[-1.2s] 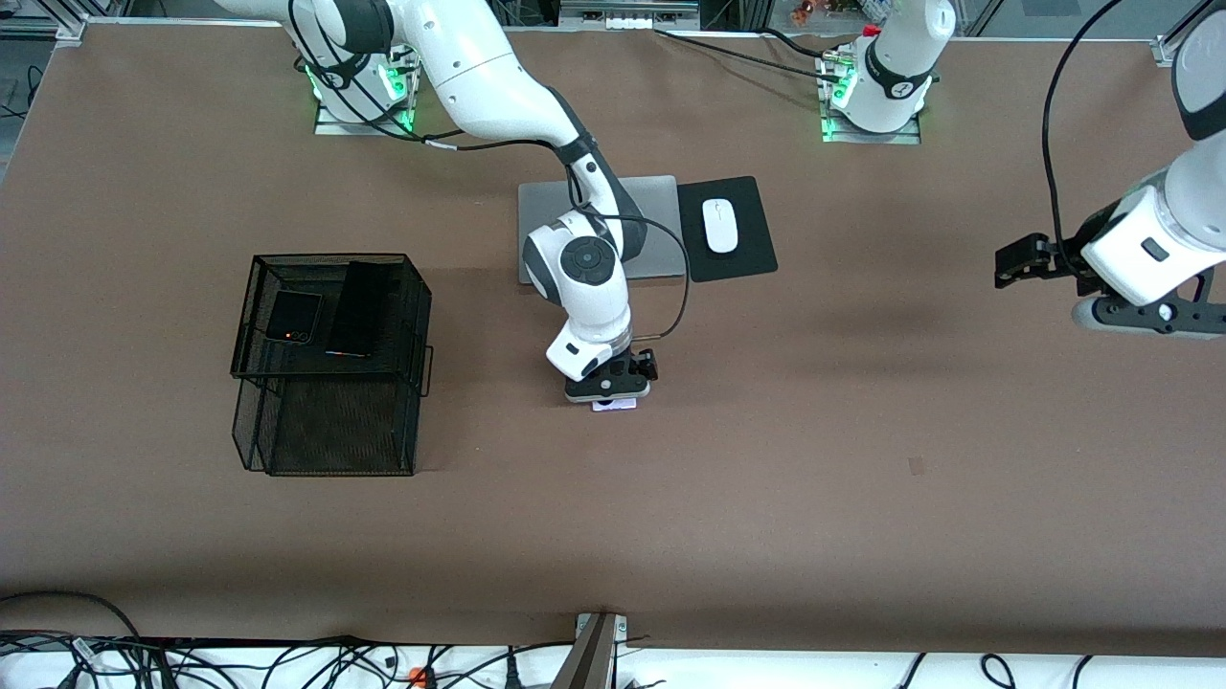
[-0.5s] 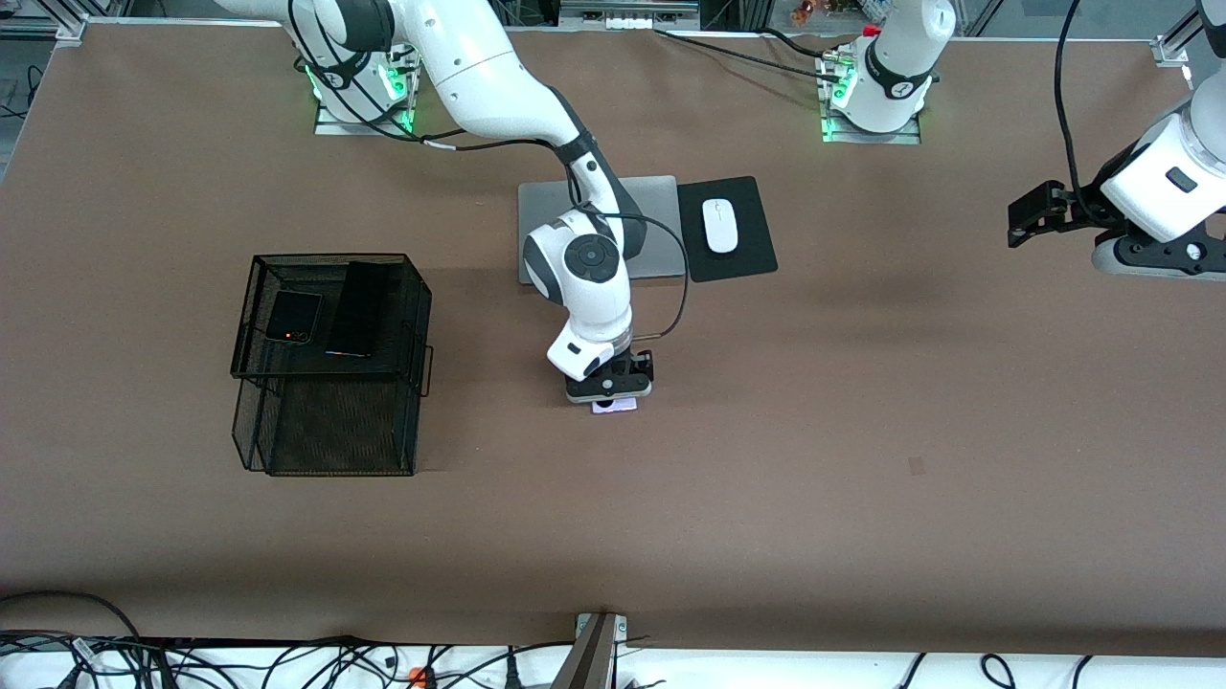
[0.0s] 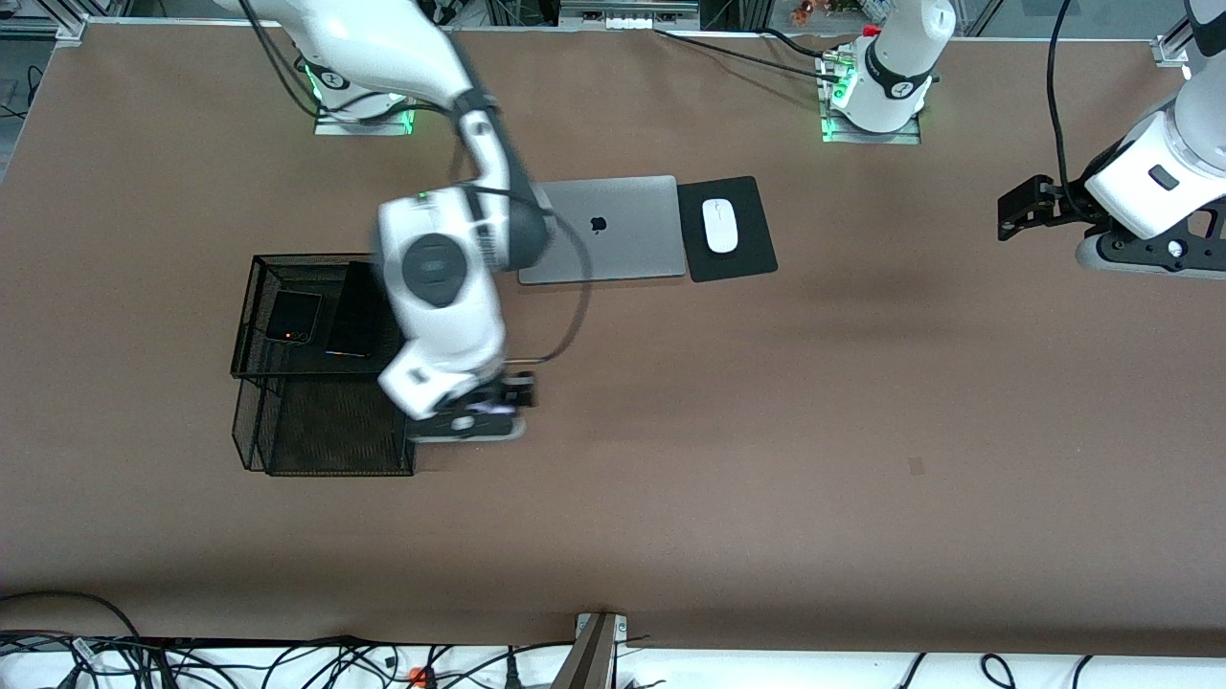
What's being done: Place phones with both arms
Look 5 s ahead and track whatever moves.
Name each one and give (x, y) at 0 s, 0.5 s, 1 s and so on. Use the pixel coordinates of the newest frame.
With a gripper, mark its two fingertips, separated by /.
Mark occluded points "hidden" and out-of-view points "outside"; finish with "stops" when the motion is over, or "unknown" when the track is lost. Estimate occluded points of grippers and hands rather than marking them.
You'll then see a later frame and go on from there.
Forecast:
lavender flip phone: hidden (310, 427) (328, 417) stops
robot's right gripper: (459, 412)/(513, 412) (283, 429)/(337, 432) (306, 415)/(353, 421) (312, 406)/(357, 414) (300, 410)/(352, 420) (238, 374)/(293, 385) (176, 337)/(230, 351) (152, 335)/(206, 347) (109, 330)/(174, 335) (90, 321)/(163, 324) (77, 307)/(155, 309)

